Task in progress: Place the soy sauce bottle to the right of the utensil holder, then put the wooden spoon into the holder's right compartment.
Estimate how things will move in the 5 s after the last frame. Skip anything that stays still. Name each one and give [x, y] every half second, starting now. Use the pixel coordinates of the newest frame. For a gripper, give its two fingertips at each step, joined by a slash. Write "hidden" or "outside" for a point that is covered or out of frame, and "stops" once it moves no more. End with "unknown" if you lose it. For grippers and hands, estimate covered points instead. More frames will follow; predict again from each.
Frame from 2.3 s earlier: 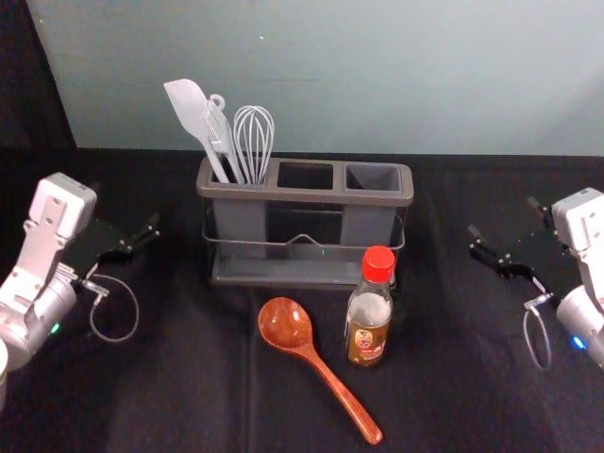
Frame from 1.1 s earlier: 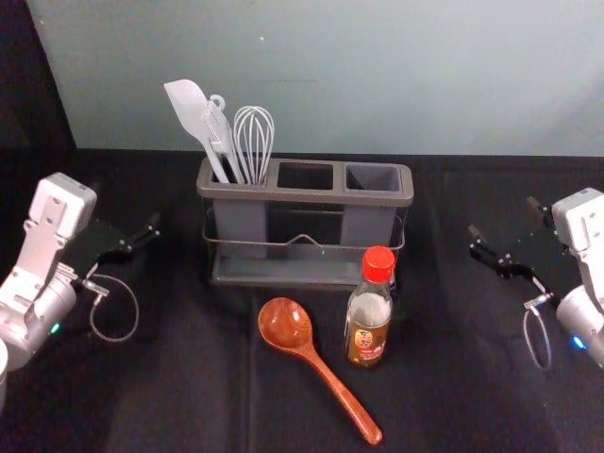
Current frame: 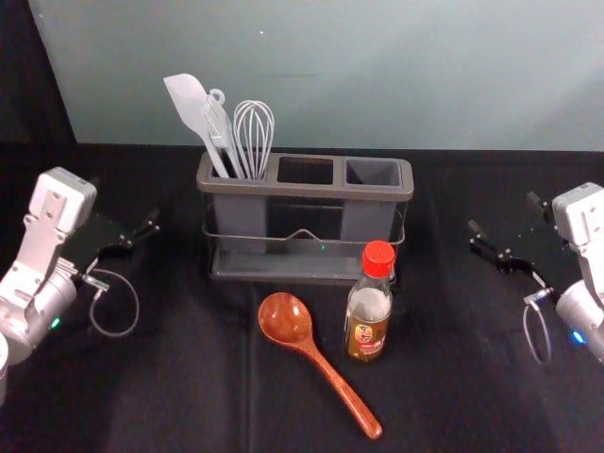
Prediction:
robot's right gripper: [472, 231]/[527, 203] [480, 225]/[537, 197] [499, 218]/[562, 188] [513, 236]/[579, 207] [497, 271]/[555, 238] [439, 310]/[485, 270] [395, 313]/[436, 271] [361, 310]/[402, 262] [350, 293]/[393, 247] [336, 282]/[379, 237] [333, 280]/[376, 235]

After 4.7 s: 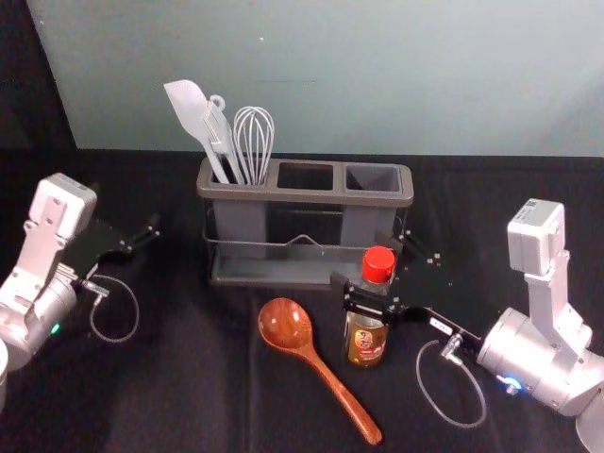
soy sauce bottle with red cap: [369, 310] [369, 310] [370, 310] [370, 308] [392, 298] [435, 287] [468, 276] [478, 266] [471, 246] [464, 234] [460, 228]
robot's right gripper: [333, 280]/[376, 235] [334, 278]/[376, 236] [343, 268]/[367, 244] [347, 265]/[364, 248] [362, 260]/[379, 243] [417, 245]/[436, 229] [454, 227]/[474, 213] [469, 219]/[490, 207] [459, 197]/[479, 186] [455, 185]/[475, 174] [445, 179]/[464, 168]

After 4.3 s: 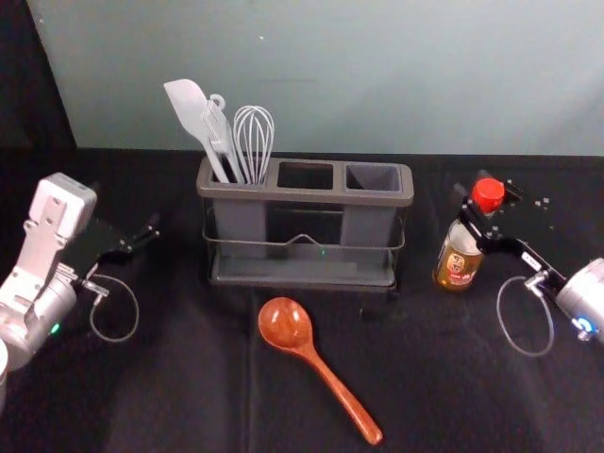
soy sauce bottle with red cap: [466, 237] [462, 231] [457, 225] [453, 221] [451, 228] stops
robot's right gripper: [456, 191]/[476, 179] [449, 180]/[468, 169] [443, 179]/[463, 168] [444, 178]/[463, 168] [431, 185]/[475, 161] [429, 188]/[479, 160] [435, 179]/[487, 151] [447, 155]/[504, 123] [415, 175]/[469, 130] [340, 250]/[387, 195] [303, 300]/[345, 256]

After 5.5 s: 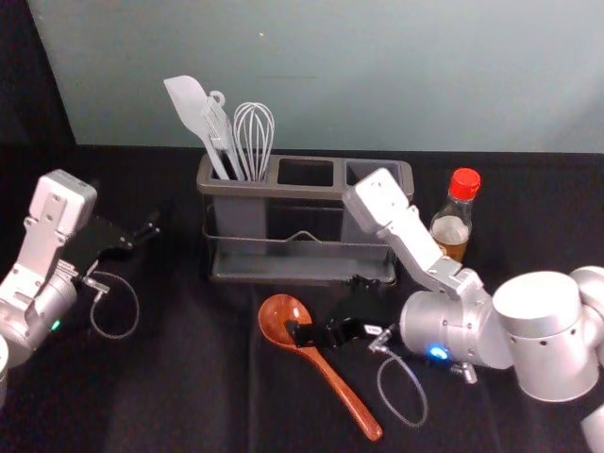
wooden spoon: [313, 358] [313, 358] [313, 358] [313, 358] [313, 358] [313, 358] [313, 358] [313, 358] [311, 355] [312, 334] [334, 306]
robot's right gripper: [291, 331]/[333, 290] [272, 345]/[314, 304] [264, 347]/[306, 307] [262, 346]/[303, 306] [257, 345]/[297, 304] [256, 345]/[296, 304] [256, 345]/[296, 304] [257, 345]/[295, 305] [259, 343]/[292, 307] [253, 321]/[288, 284] [270, 285]/[310, 244]

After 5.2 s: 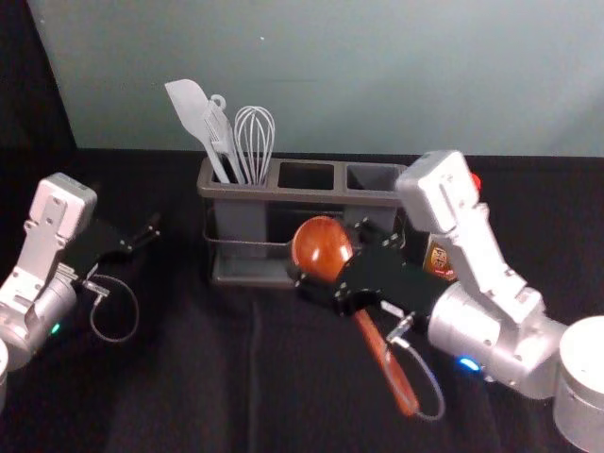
wooden spoon: [349, 295] [454, 261] [550, 243] [563, 243] [555, 249] [551, 222] [549, 173] [534, 121] [477, 73] [418, 66] [387, 64]
robot's right gripper: [285, 272]/[327, 231] [388, 225]/[441, 189] [507, 192]/[568, 167] [537, 201]/[591, 187] [514, 211]/[563, 199] [512, 209]/[561, 196] [517, 166]/[571, 150] [491, 83]/[551, 55] [435, 17]/outside [373, 23]/outside [341, 21]/outside

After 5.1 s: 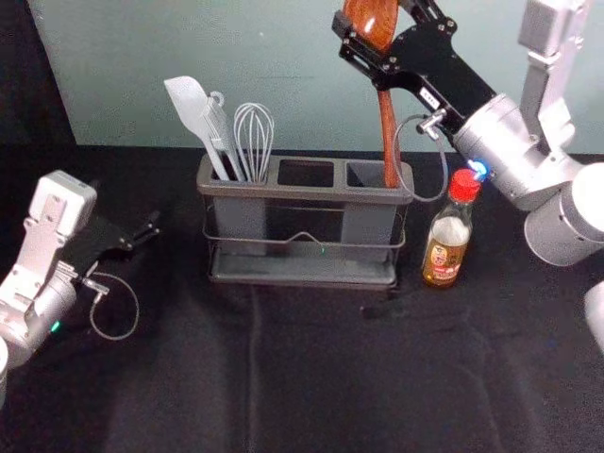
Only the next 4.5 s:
wooden spoon: [380, 64] [372, 70] [368, 80] [370, 93] [375, 106] [378, 123] [380, 144] [379, 161] [377, 174] [368, 176]
robot's right gripper: [336, 24]/outside [328, 32]/[376, 0] [324, 41]/[370, 11] [328, 59]/[374, 28] [337, 68]/[384, 37] [345, 86]/[391, 54] [350, 113]/[395, 79] [354, 137]/[398, 104] [350, 146]/[392, 114] [347, 149]/[396, 111]

